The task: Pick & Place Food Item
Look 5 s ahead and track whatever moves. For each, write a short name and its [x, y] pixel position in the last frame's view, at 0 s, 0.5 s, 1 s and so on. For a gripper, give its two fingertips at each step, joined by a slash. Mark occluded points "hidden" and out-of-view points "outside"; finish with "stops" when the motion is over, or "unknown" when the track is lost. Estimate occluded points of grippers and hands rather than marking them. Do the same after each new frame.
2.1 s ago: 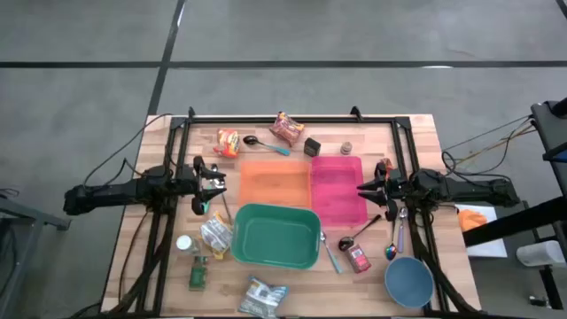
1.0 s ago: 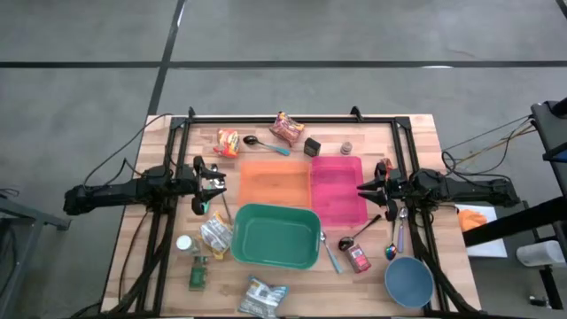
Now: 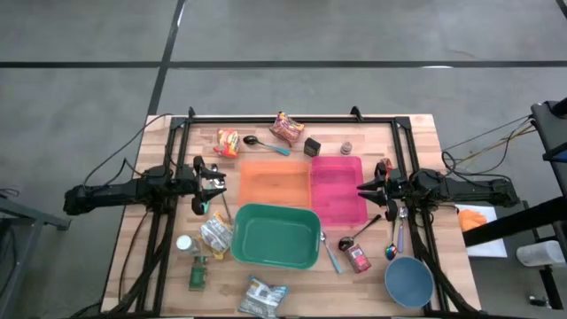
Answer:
robot's left gripper: [226, 176]/[226, 190] [226, 176]/[226, 190] [226, 176]/[226, 190] [223, 174]/[221, 182] [218, 162]/[220, 170] [220, 143]/[230, 146] [215, 150]/[227, 147] [207, 142]/[224, 142] [212, 149]/[227, 149] stops

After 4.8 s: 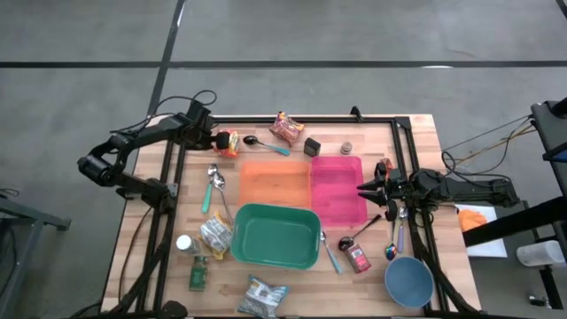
red and yellow snack packet: [228, 143] [229, 142] [230, 142] [231, 139] [233, 133] [235, 127] [242, 134] [255, 162] [260, 180] [262, 183] [262, 185]
robot's left gripper: [214, 148]/[228, 147] [216, 150]/[230, 149] [221, 150]/[226, 150] [224, 150]/[224, 150] [225, 142]/[225, 142] [223, 130]/[223, 130] [238, 140]/[238, 140] [250, 166]/[250, 166] [255, 183]/[255, 183] [254, 187]/[256, 188] [253, 182]/[260, 187]

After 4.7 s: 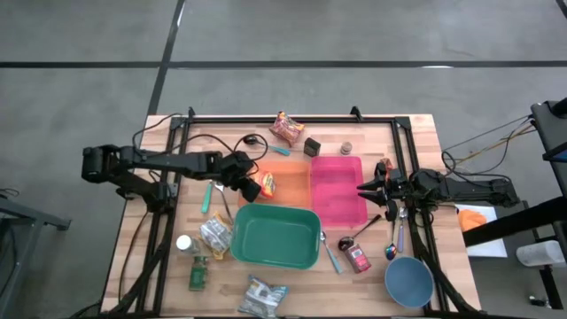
robot's left gripper: [253, 186]/[257, 189] [251, 173]/[259, 178] [248, 157]/[259, 160] [254, 147]/[267, 144] [261, 139]/[276, 133] [266, 132]/[280, 125] [268, 132]/[281, 125] [269, 132]/[280, 126] [271, 131]/[277, 128] stops

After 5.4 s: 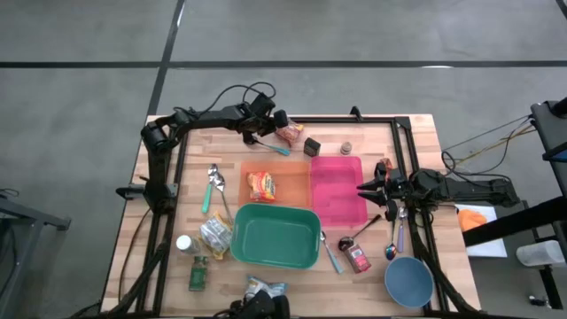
dark red snack packet: [288, 129] [278, 121] [279, 119] [283, 134] [283, 158] [279, 171] stops
robot's left gripper: [275, 129]/[276, 129] [276, 117]/[276, 117] [274, 104]/[274, 104] [281, 128]/[281, 128] [278, 159]/[278, 159] [273, 170]/[273, 170] [272, 170]/[274, 172] [270, 162]/[277, 168] [258, 161]/[267, 166] [223, 176]/[235, 178] [205, 194]/[217, 200]

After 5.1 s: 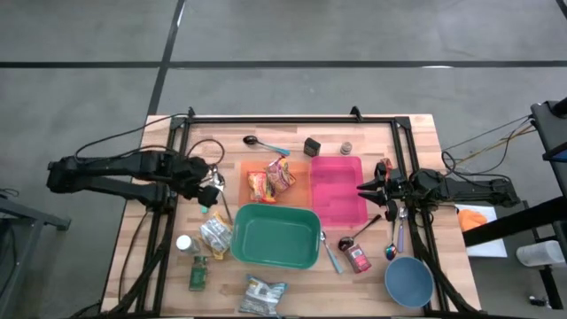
silver and yellow snack packet: [216, 235] [216, 235] [216, 235] [216, 235] [217, 235] [217, 236] [216, 234] [213, 222] [219, 190] [240, 164] [272, 162]
robot's left gripper: [203, 197]/[216, 203] [206, 213]/[218, 218] [207, 216]/[219, 221] [210, 218]/[220, 222] [214, 219]/[219, 221] [218, 219]/[218, 219] [217, 218]/[217, 218] [213, 205]/[213, 205] [216, 173]/[216, 173] [234, 145]/[234, 145] [268, 151]/[269, 151]

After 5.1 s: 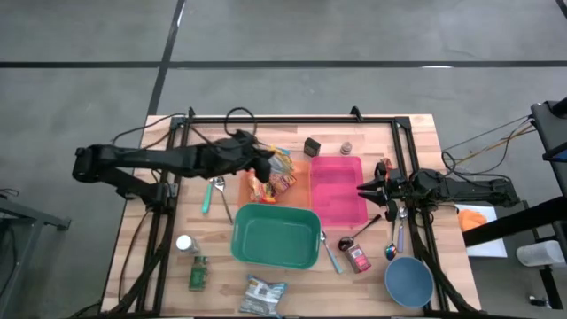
silver and yellow snack packet: [278, 161] [296, 170] [300, 177] stops
robot's left gripper: [275, 152]/[275, 152] [296, 158]/[296, 158] [297, 169]/[297, 169] [293, 165]/[299, 169] [287, 148]/[297, 155] [285, 167]/[295, 171] [293, 177]/[304, 181] [295, 173]/[305, 176] [285, 154]/[295, 159] [264, 152]/[277, 158] [256, 179]/[269, 185]

